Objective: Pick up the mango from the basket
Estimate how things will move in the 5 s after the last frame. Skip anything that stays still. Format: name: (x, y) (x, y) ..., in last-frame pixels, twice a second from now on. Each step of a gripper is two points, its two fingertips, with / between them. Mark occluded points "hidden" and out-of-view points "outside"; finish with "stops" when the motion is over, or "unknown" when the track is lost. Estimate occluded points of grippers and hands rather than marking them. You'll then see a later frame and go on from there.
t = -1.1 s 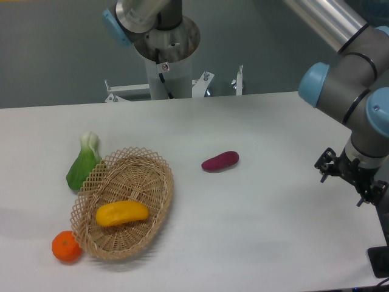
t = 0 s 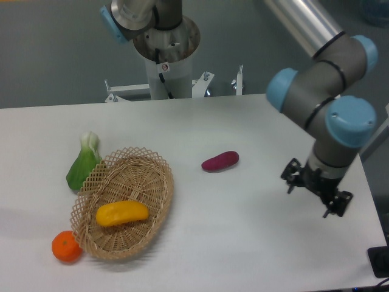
yellow mango: (122, 213) (122, 213) (122, 213) (122, 213) (122, 213) (122, 213) (124, 213) (131, 212) (137, 211) (186, 205) (246, 197)
gripper: (323, 212)/(290, 190) (253, 224)/(223, 201) (182, 235)/(158, 209) (143, 226)/(125, 199) (138, 211)/(121, 185) (138, 217)/(122, 190) (134, 223)/(119, 197) (130, 221)/(122, 207) (138, 216)/(131, 205) (181, 210)/(170, 199) (254, 199)/(240, 190)

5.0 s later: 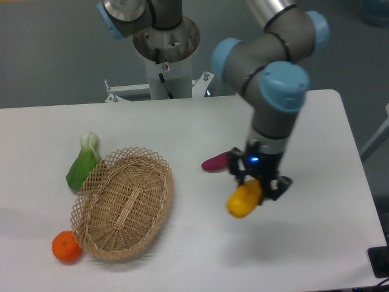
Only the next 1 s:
yellow mango: (246, 197) (308, 189) (325, 189)
gripper: (254, 199)/(240, 190) (319, 190)/(304, 182) (335, 189)/(320, 181)

